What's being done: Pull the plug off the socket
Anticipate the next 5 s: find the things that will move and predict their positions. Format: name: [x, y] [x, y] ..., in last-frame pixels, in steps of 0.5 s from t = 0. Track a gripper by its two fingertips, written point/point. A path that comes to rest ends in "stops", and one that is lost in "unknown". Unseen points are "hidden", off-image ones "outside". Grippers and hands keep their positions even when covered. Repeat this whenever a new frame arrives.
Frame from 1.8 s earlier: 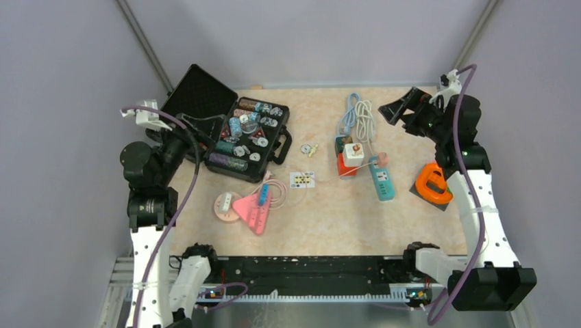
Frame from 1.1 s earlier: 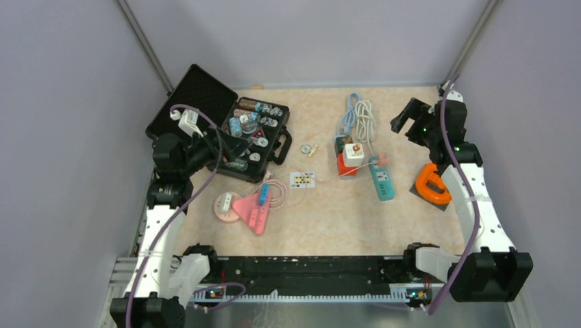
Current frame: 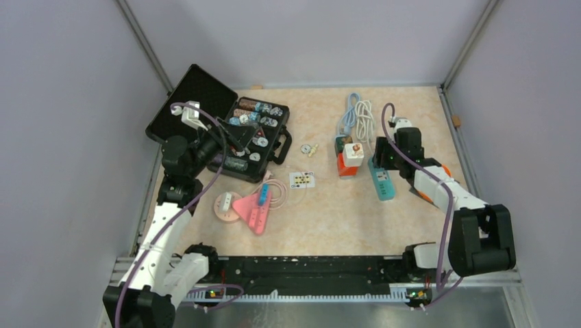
teal power strip: [382, 178] [382, 178] [381, 182] [380, 186] [378, 189] [377, 188] [377, 188] [374, 189] [373, 189] [372, 190] [377, 196]
robot's left gripper: [243, 127]/[257, 125] [255, 132]/[269, 131] [289, 152]/[305, 154] [338, 175]/[357, 180] [353, 185]/[368, 189] [364, 191]/[374, 194] [367, 194]/[373, 194] [365, 188]/[369, 188] [366, 187]/[369, 187] [363, 188]/[368, 188] [367, 195]/[372, 196]
robot's right gripper: [373, 159]/[387, 159] [376, 156]/[388, 156] [381, 164]/[387, 165] [376, 173]/[391, 177] [379, 172]/[385, 173] [378, 172]/[385, 173] [378, 172]/[384, 174] [375, 172]/[381, 174] [375, 173]/[381, 174] [376, 173]/[382, 175] [380, 179]/[386, 182]

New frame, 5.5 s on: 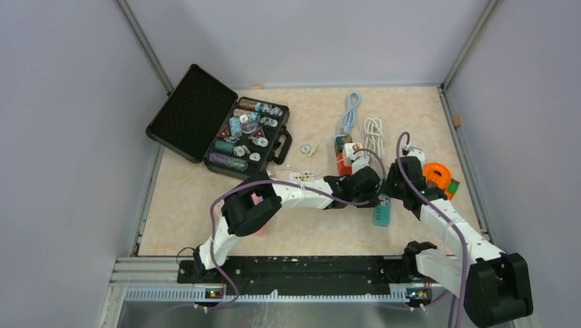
small pink plug: hidden hidden hidden hidden hidden hidden [384, 121] [367, 118] [361, 122] [358, 130] [357, 132]
robot's left gripper: [375, 203]/[378, 203] [377, 206]/[379, 205] [378, 207]/[379, 207] [362, 206]/[370, 206] [356, 212]/[371, 218] [350, 198]/[371, 213] [316, 147]/[342, 154] [295, 149]/[319, 148] [290, 156]/[314, 153] [293, 162]/[316, 159] [286, 156]/[310, 153]
robot's right gripper: [384, 186]/[391, 187] [386, 188]/[393, 189] [382, 167]/[389, 168] [385, 169]/[392, 171] [384, 158]/[391, 160] [395, 134]/[401, 135] [382, 117]/[388, 118] [363, 116]/[368, 118] [358, 130]/[362, 131] [357, 132]/[372, 134] [362, 121]/[380, 125]

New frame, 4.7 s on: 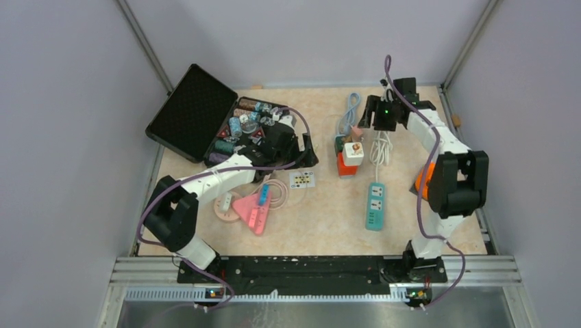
white cube plug adapter: [353, 154] [353, 154] [353, 154] [353, 154] [353, 157] [353, 161] [353, 167] stops
red cube plug adapter: [347, 166] [347, 166] [347, 166] [347, 166] [347, 167] [347, 170] [347, 175] stops
dark green cube plug adapter: [343, 145] [343, 145] [343, 145] [343, 145] [343, 146] [344, 149] [344, 155] stops
light blue power strip: [345, 157] [345, 157] [345, 157] [345, 157] [345, 158] [345, 160] [345, 166] stops
robot's left gripper: [294, 162]/[316, 160] [281, 150]/[305, 146] [282, 159]/[305, 156] [290, 170]/[311, 166] [298, 176]/[317, 170] [310, 176]/[326, 169] [324, 175]/[337, 169] [334, 175]/[342, 171] stops
robot's right gripper: [359, 127]/[373, 129] [366, 120]/[385, 125] [368, 154]/[383, 159] [347, 150]/[370, 153] [344, 153]/[362, 152] [345, 158]/[360, 158] [345, 168]/[361, 167] stops

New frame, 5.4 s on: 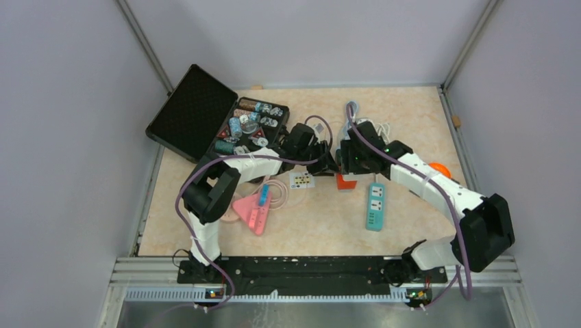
white cube plug adapter: [352, 169] [352, 169] [352, 170] [353, 170] [353, 170] [354, 170] [354, 171] [354, 171] hidden hidden [399, 166]
robot's left gripper: [334, 174]/[340, 172] [335, 175]/[340, 172] [336, 175]/[341, 173] [337, 175]/[342, 173] [336, 176]/[342, 174] [335, 176]/[341, 174] [335, 176]/[340, 174] [336, 177]/[341, 175] [337, 176]/[342, 175] [337, 175]/[342, 173] [323, 174]/[344, 173]
robot's right gripper: [343, 169]/[359, 168] [343, 169]/[358, 168] [344, 169]/[359, 168] [346, 169]/[361, 168] [345, 170]/[361, 169] [345, 169]/[361, 168] [346, 170]/[361, 168] [345, 170]/[360, 167] [346, 169]/[361, 166] [367, 138]/[383, 138] [393, 164]/[407, 171]

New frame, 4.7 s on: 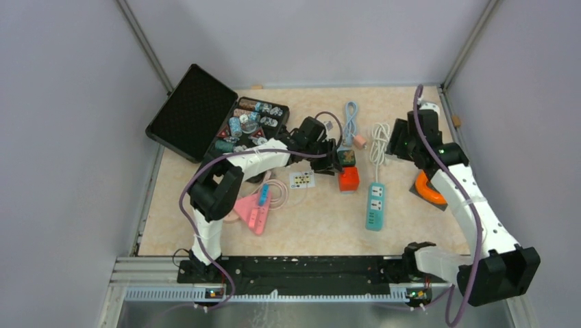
white cube plug adapter: [396, 152] [401, 177] [399, 171] [401, 172] [403, 173] hidden hidden hidden [403, 173] stops
red cube plug adapter: [349, 179] [349, 179] [349, 179] [349, 179] [349, 180] [349, 180] [347, 182] [344, 187] [341, 189] stops
light blue power strip: [347, 171] [347, 171] [347, 171] [347, 171] [347, 171] [347, 171] [345, 173] [341, 177] [338, 180] stops
robot's left gripper: [334, 173]/[342, 171] [316, 166]/[339, 166] [294, 163]/[318, 162] [286, 161]/[311, 160] [284, 159]/[309, 157] [280, 157]/[305, 153] [281, 158]/[305, 152] [309, 174]/[324, 170] [322, 168]/[332, 162] [324, 171]/[332, 167] [324, 171]/[331, 168]
robot's right gripper: [390, 146]/[406, 150] [396, 170]/[408, 178] [396, 164]/[406, 173] [399, 161]/[418, 176] [379, 150]/[400, 159] [338, 168]/[361, 169] [341, 177]/[356, 176] [336, 183]/[350, 182] [333, 188]/[347, 186] stops

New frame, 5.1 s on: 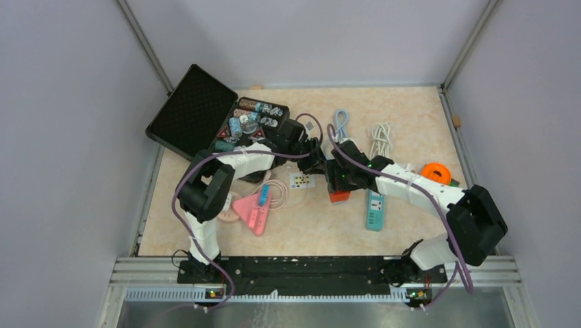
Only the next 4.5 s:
red cube plug adapter: [340, 190] [339, 191] [339, 191] [339, 191] [339, 191] [340, 191] [342, 191] [345, 190] [347, 185] [361, 168]
robot's right gripper: [330, 188]/[345, 185] [330, 189]/[344, 185] [330, 188]/[345, 185] [330, 190]/[344, 187] [331, 190]/[346, 187] [331, 190]/[345, 186] [332, 189]/[346, 185] [337, 187]/[352, 184] [336, 184]/[350, 180] [356, 163]/[372, 162]

